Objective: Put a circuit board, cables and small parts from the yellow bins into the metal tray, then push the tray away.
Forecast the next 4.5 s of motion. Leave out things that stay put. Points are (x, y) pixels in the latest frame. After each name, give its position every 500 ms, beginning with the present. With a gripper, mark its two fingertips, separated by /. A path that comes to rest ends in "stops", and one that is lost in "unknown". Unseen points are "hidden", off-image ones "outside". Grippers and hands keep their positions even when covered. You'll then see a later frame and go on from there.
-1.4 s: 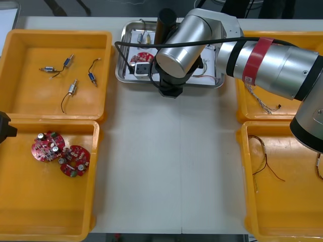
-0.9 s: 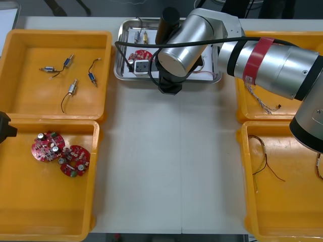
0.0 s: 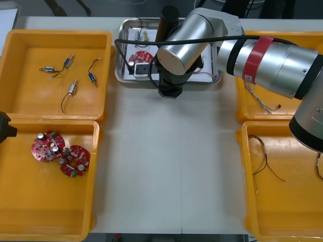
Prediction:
robot's right gripper: (164, 94)/(165, 79) (163, 97)/(164, 82) (170, 110)/(172, 92) (184, 114)/(190, 96) (231, 117)/(244, 103) (284, 111)/(302, 106) (311, 118)/outside outside (320, 137)/outside (320, 137)/outside

